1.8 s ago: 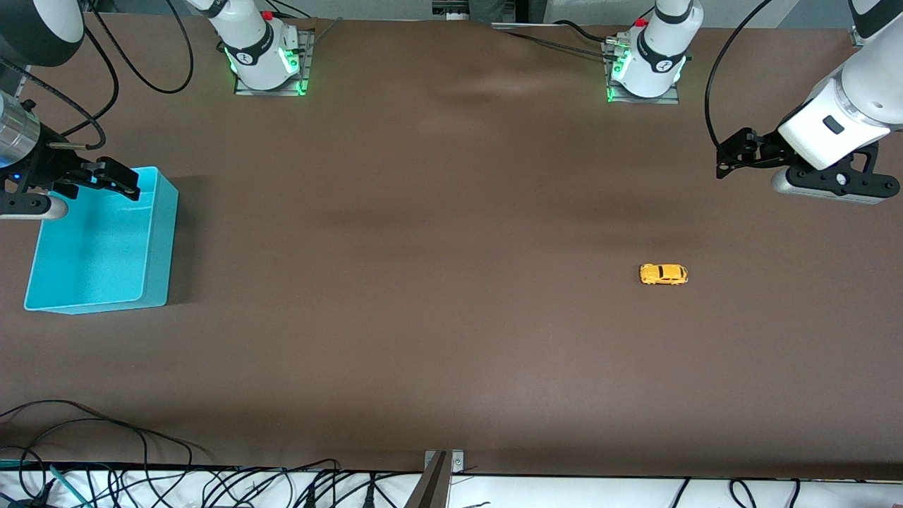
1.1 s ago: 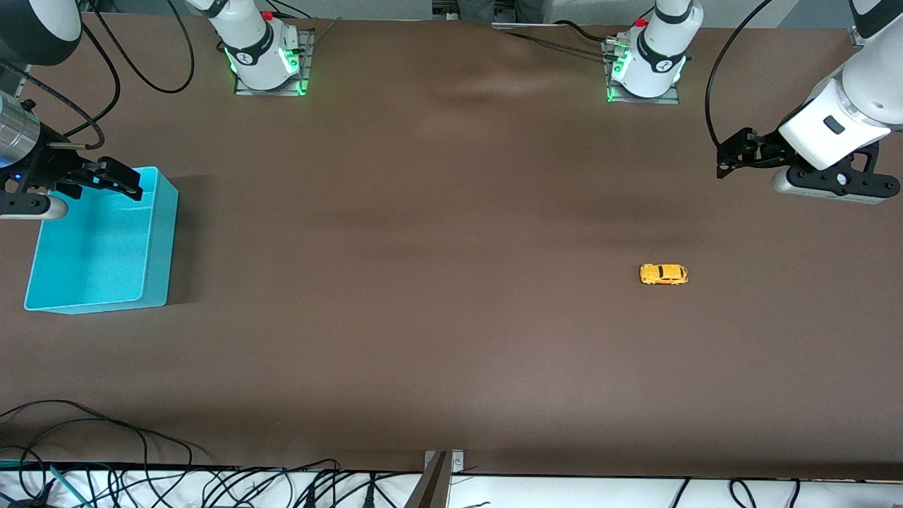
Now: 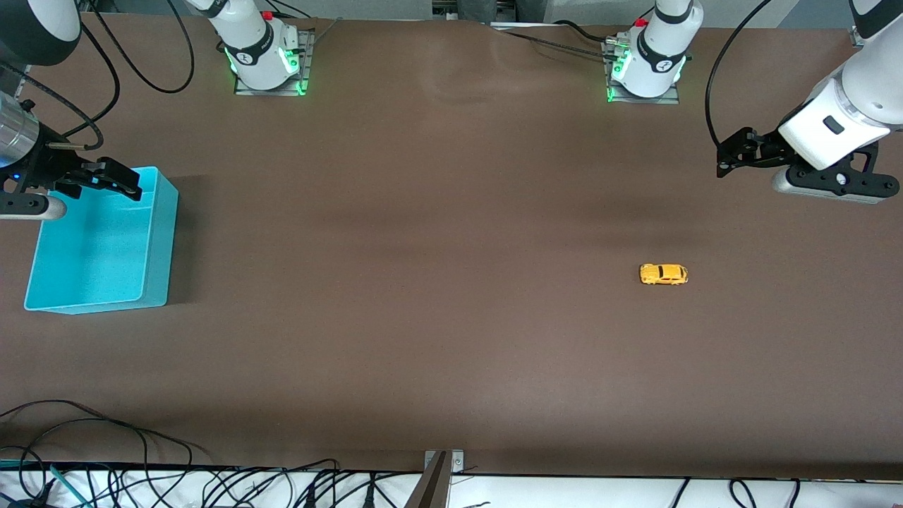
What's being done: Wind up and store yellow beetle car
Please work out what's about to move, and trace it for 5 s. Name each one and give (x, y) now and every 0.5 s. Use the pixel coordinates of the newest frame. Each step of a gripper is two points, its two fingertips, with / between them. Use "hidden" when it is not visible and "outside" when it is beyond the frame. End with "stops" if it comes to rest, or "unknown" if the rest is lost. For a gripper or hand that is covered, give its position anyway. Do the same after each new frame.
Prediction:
robot's left gripper: (721, 171)/(777, 179) (721, 171)/(777, 179) (721, 171)/(777, 178) (721, 171)/(777, 178) (721, 171)/(777, 178) (721, 170)/(777, 178) (718, 165)/(773, 173) (713, 166)/(768, 175) (722, 180)/(774, 203) (731, 189)/(772, 225) (720, 235)/(734, 279)

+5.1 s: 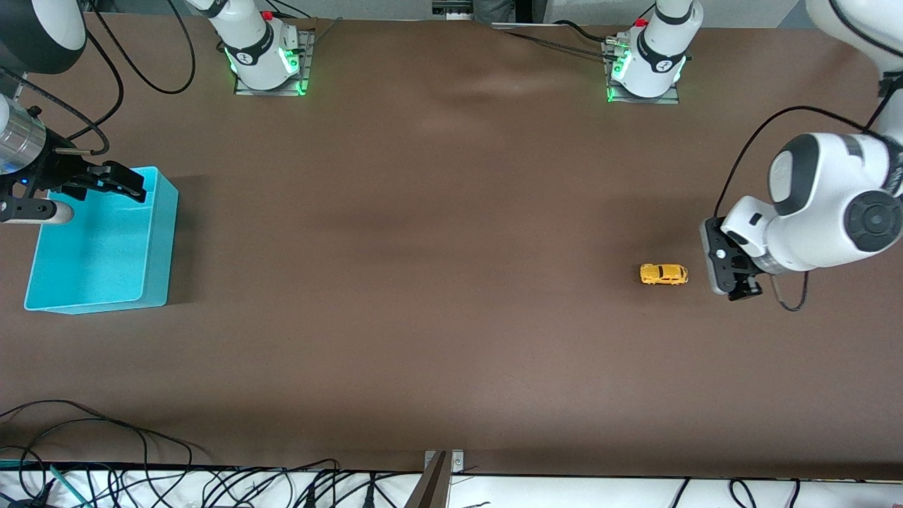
yellow toy beetle car: (663, 274) (663, 274) (663, 274) (663, 273) (664, 271) (665, 271) (670, 272) (694, 273) (723, 275) (734, 275) (731, 274)
robot's left gripper: (709, 241)/(718, 284) (686, 245)/(690, 285) (666, 249)/(669, 285) (667, 251)/(670, 286) (670, 262)/(671, 283) (670, 265)/(670, 281) (673, 265)/(674, 281) (703, 266)/(705, 283) (736, 268)/(738, 284) (753, 268)/(755, 285) (763, 268)/(766, 285)

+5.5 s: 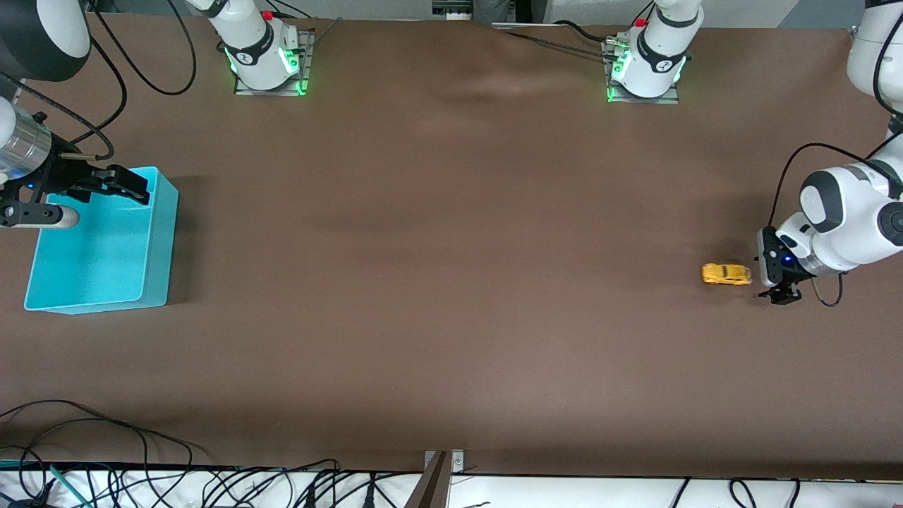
yellow toy beetle car: (727, 274) (536, 267) (346, 261) (194, 257) (205, 254) stops
robot's left gripper: (760, 262)/(764, 294) (777, 244)/(782, 283) (766, 233)/(778, 273) (756, 220)/(773, 262) (757, 211)/(786, 251) (743, 187)/(791, 217) (727, 183)/(783, 200) (728, 176)/(784, 183) (722, 169)/(779, 177) stops
robot's right gripper: (90, 198)/(144, 199) (90, 198)/(144, 199) (90, 198)/(144, 199) (90, 198)/(144, 200) (89, 199)/(143, 196) (96, 212)/(140, 183) (142, 244)/(159, 203) (166, 262)/(173, 223) (181, 272)/(186, 235) (191, 269)/(195, 234) (197, 269)/(200, 235)

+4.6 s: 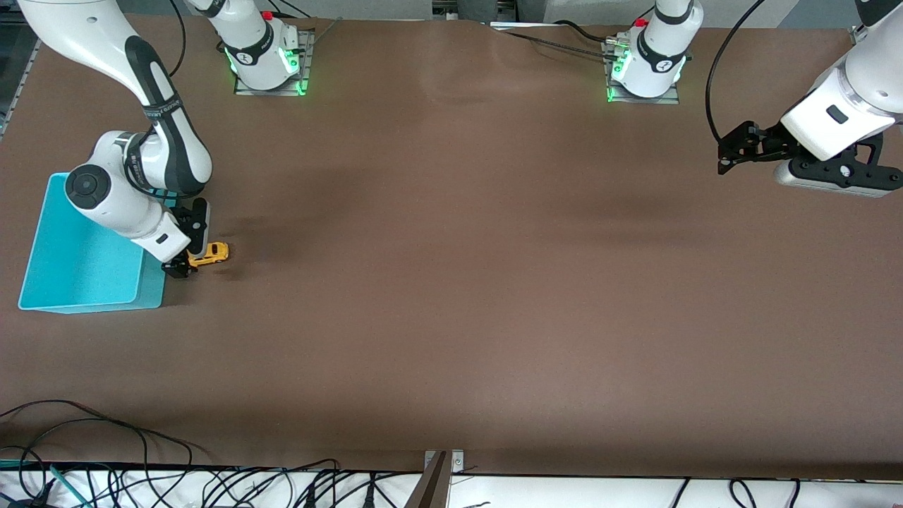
yellow toy beetle car: (205, 254) (205, 253) (205, 253) (205, 258) (192, 256) (134, 246) (110, 242) (114, 243) stops
robot's right gripper: (192, 269)/(196, 235) (198, 269)/(202, 235) (201, 265)/(205, 240) (201, 266)/(204, 249) (189, 265)/(192, 246) (117, 254)/(123, 235) (104, 253)/(110, 235) (112, 250)/(118, 233) (116, 250)/(121, 233) (115, 252)/(120, 235) (109, 260)/(119, 227)

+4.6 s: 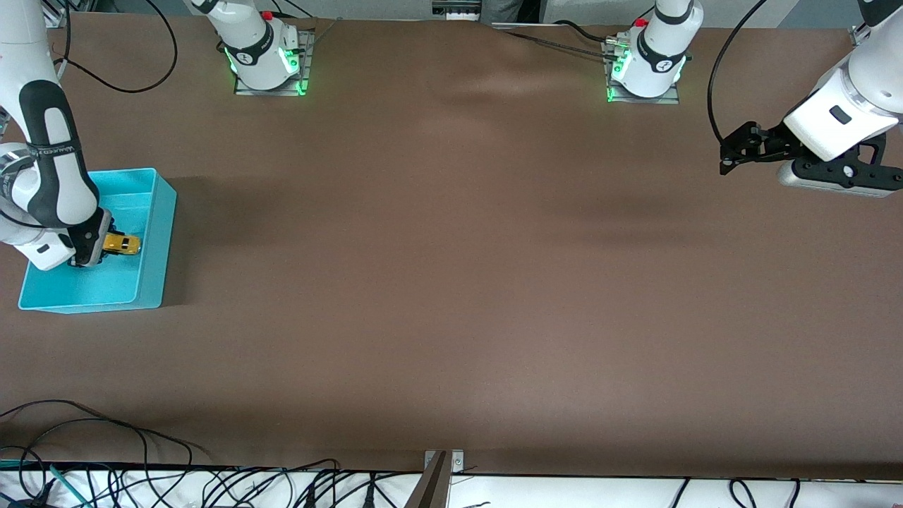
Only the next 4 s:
robot's right gripper: (115, 252)/(120, 235) (106, 263)/(117, 228) (82, 277)/(101, 239) (66, 265)/(100, 229) (80, 242)/(127, 217) (92, 224)/(143, 214) (90, 211)/(142, 202) stops

